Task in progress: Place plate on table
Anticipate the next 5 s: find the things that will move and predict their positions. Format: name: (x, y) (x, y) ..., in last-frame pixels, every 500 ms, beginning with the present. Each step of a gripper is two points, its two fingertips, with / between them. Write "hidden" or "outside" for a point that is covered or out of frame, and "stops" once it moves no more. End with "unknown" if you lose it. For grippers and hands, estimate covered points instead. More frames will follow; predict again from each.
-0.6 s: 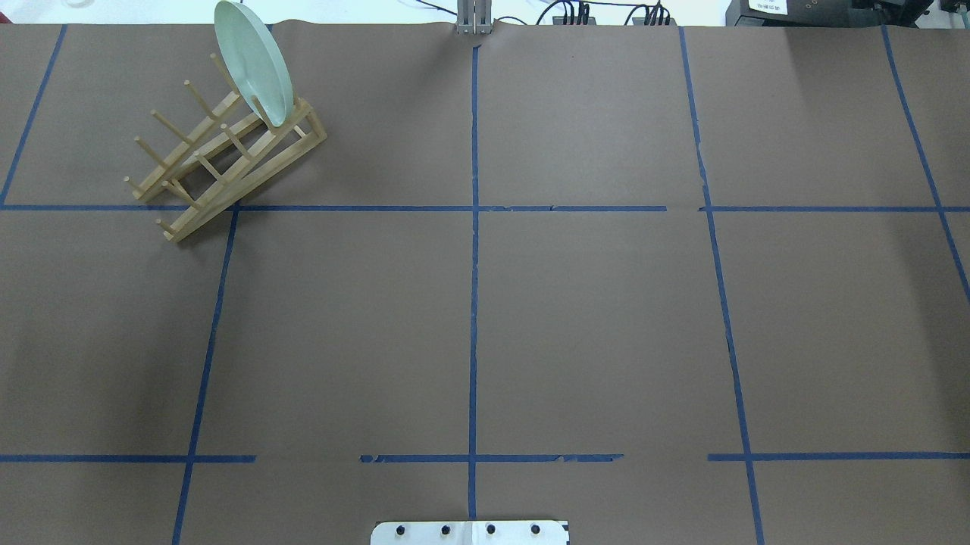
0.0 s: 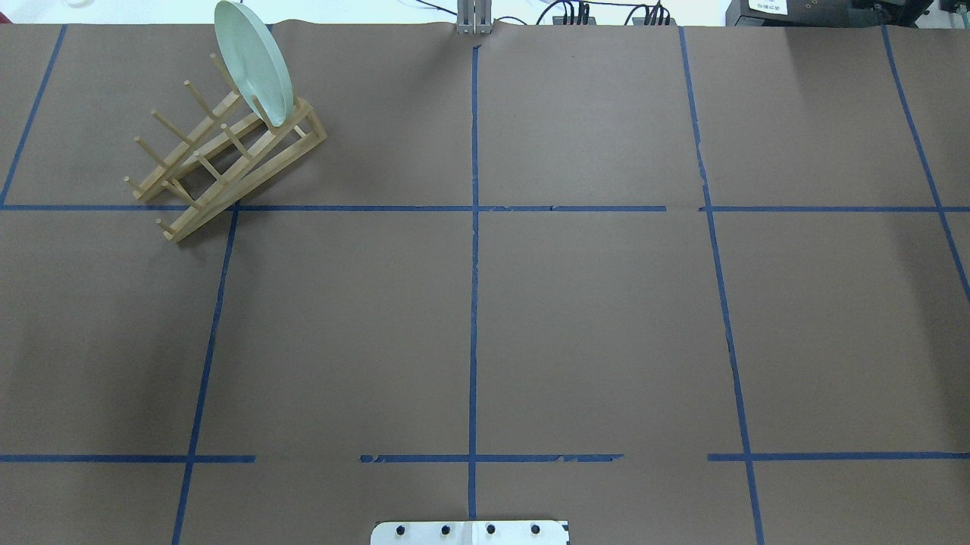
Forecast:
pale green plate: (253, 64) (253, 64) (253, 64) (253, 64) (253, 64) (253, 64) (253, 64) (253, 64) (249, 48) (261, 33) (302, 152)
robot's left gripper: outside outside outside outside (139, 62)/(175, 17) (205, 38)/outside (222, 31)/outside (241, 19)/outside outside outside (348, 136)/(349, 135)

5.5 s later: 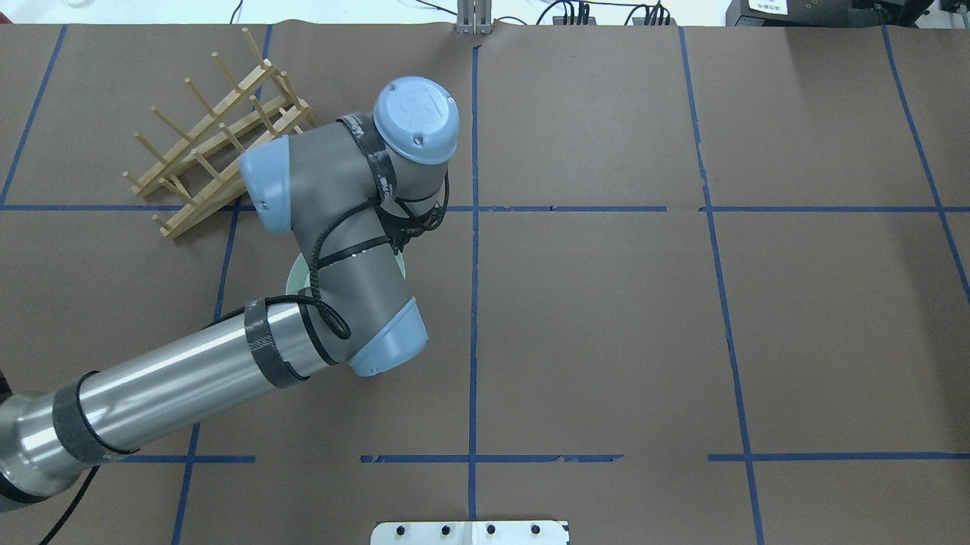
pale green plate: (346, 282) (341, 309) (337, 337) (335, 350) stops
robot's left gripper: (394, 253)/(395, 253) (389, 319)/(392, 318) (346, 268)/(384, 260) (182, 142)/(253, 140) outside outside outside outside outside outside outside

